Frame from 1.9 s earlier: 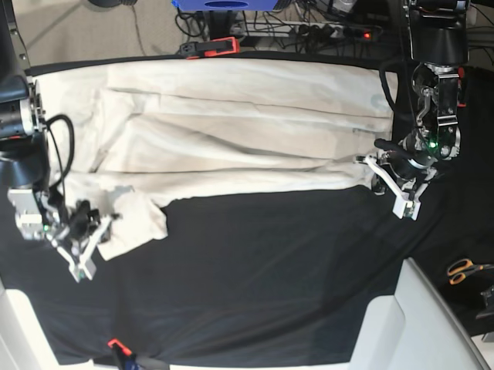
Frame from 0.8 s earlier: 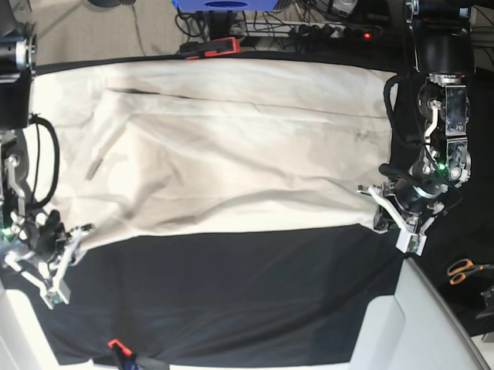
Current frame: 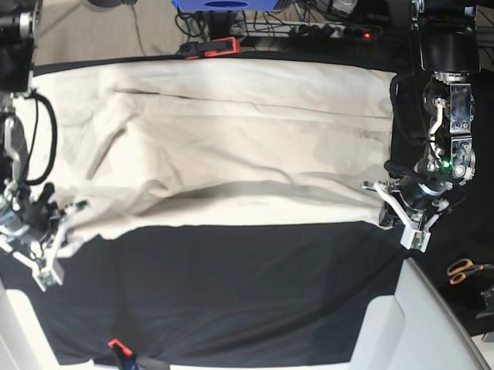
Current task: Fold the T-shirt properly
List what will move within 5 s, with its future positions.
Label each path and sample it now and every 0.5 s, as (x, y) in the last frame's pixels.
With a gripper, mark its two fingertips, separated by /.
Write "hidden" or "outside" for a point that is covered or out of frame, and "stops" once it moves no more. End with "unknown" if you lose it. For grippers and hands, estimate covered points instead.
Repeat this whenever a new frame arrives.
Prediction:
white T-shirt: (202, 147) (201, 132) (201, 123) stops
robot's left gripper: (385, 224)/(384, 224) (378, 199)/(377, 198) (380, 151)/(379, 150) (371, 142)/(369, 142) (373, 145)/(372, 145) (373, 146)/(371, 145) (373, 147)/(372, 146) (373, 147)/(372, 146) (373, 147)/(372, 146) (374, 152)/(373, 152) (374, 151)/(373, 150)
robot's right gripper: (66, 248)/(65, 248) (67, 200)/(66, 201) (78, 146)/(77, 146) (81, 122)/(80, 123) (91, 114)/(90, 114) (89, 115)/(60, 119) (89, 105)/(70, 106) (78, 100)/(78, 100) (91, 92)/(90, 92) (89, 99)/(88, 99) (100, 90)/(83, 92)

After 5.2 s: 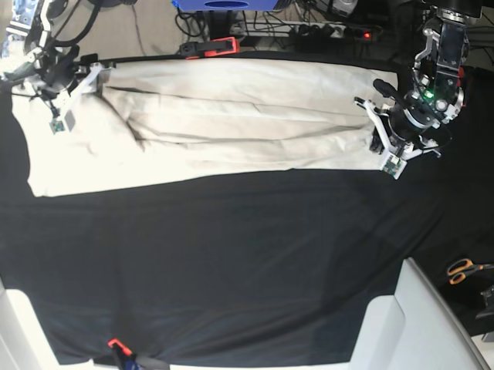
robot's left gripper: (375, 150)/(374, 150) (374, 148)/(372, 147) (379, 148)/(365, 136) (377, 155)/(377, 155) (362, 172)/(362, 172) (321, 162)/(321, 162) (329, 122)/(329, 122) (343, 92)/(343, 92) (440, 142)/(440, 141) (440, 118)/(409, 112) (419, 121)/(391, 121)
robot's right gripper: (99, 95)/(81, 97) (100, 102)/(72, 106) (101, 102)/(73, 105) (101, 102)/(73, 105) (101, 101)/(73, 105) (101, 101)/(73, 105) (100, 105)/(73, 109) (100, 103)/(73, 107) (101, 101)/(73, 105) stops

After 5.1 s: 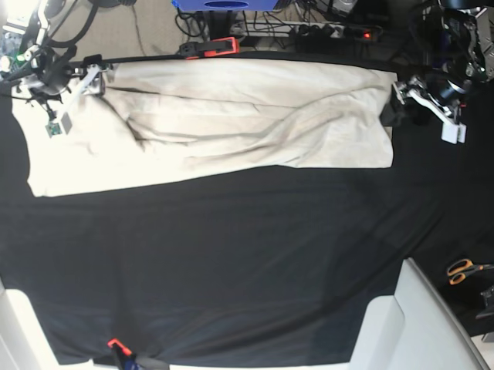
white T-shirt: (198, 121) (198, 121) (198, 121) (198, 121) (211, 124) (196, 125) (175, 125) (170, 125) stops
robot's left gripper: (413, 123)/(385, 123) (421, 119)/(393, 121) (396, 126)/(369, 128) (374, 127)/(360, 128) (388, 137)/(386, 137) (356, 145)/(354, 144) (268, 133)/(266, 132) (250, 135)/(248, 134) (226, 129)/(224, 127) (235, 139)/(233, 137) (233, 151)/(229, 148)

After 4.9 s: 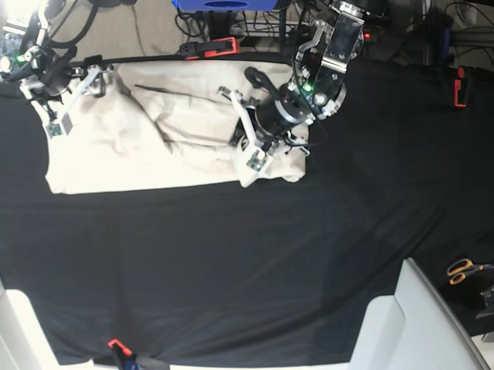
robot's left gripper: (234, 145)/(232, 144) (194, 147)/(175, 127) (175, 142)/(158, 118) (382, 135)/(381, 135) (428, 82)/(428, 82) (427, 83)/(427, 83) (427, 83)/(427, 83) (428, 85)/(427, 85) (428, 85)/(427, 85) (428, 85)/(427, 85) (378, 101)/(378, 101)
robot's right gripper: (101, 98)/(73, 102) (101, 99)/(73, 103) (100, 103)/(72, 107) (161, 98)/(132, 111) (199, 90)/(172, 105) (208, 89)/(184, 103) (196, 84)/(195, 85) (193, 80)/(191, 81) (189, 75)/(188, 76) (200, 63)/(181, 73) (181, 128)/(158, 140)

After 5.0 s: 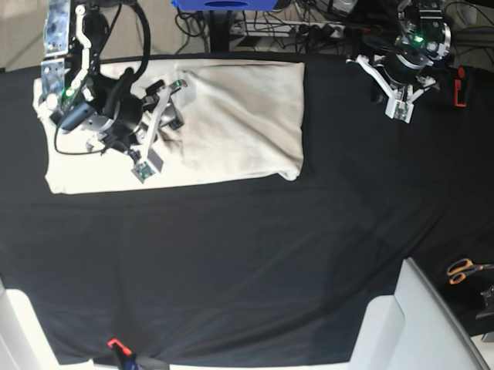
white T-shirt: (171, 124) (171, 124) (171, 124) (171, 124) (171, 124) (171, 124) (171, 124) (171, 124) (166, 124) (158, 123) (142, 128)
robot's left gripper: (376, 100)/(376, 100) (299, 130)/(298, 130) (255, 129)/(254, 129) (286, 139)/(285, 139) (387, 124)/(386, 124) (407, 105)/(406, 105) (402, 96)/(401, 95) stops
robot's right gripper: (180, 129)/(158, 141) (216, 155)/(214, 157) (213, 156)/(212, 157) (162, 178)/(161, 179) (51, 173)/(15, 173) (60, 166)/(33, 154) (70, 140)/(43, 132) (96, 140)/(67, 137) (108, 136)/(98, 135) (85, 135)/(82, 135) (51, 165)/(48, 165)

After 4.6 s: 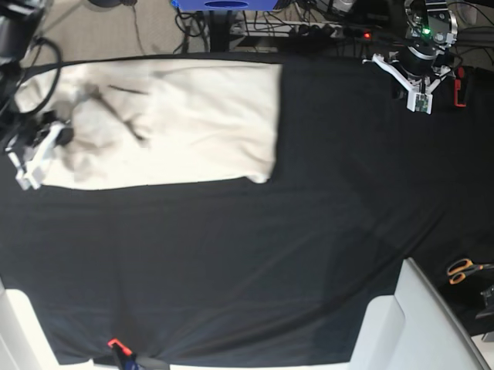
white T-shirt: (151, 123) (140, 130) (158, 128) (176, 127) (181, 126) (181, 127) (181, 128) (182, 129) stops
robot's left gripper: (398, 97)/(397, 97) (398, 98)/(398, 98) (398, 97)/(398, 97) (398, 97)/(398, 97) (398, 97)/(398, 97) (398, 97)/(398, 97) (398, 97)/(398, 96) (398, 97)/(398, 97) (398, 99)/(398, 99) (395, 99)/(394, 99) (309, 79)/(308, 79)
robot's right gripper: (71, 142)/(68, 142) (61, 165)/(58, 166) (121, 146)/(117, 146) (168, 140)/(163, 140) (170, 140)/(166, 140) (194, 134)/(191, 136) (199, 141)/(196, 143) (216, 142)/(205, 150) (261, 150)/(245, 164) (209, 133)/(209, 133) (180, 131)/(179, 131)

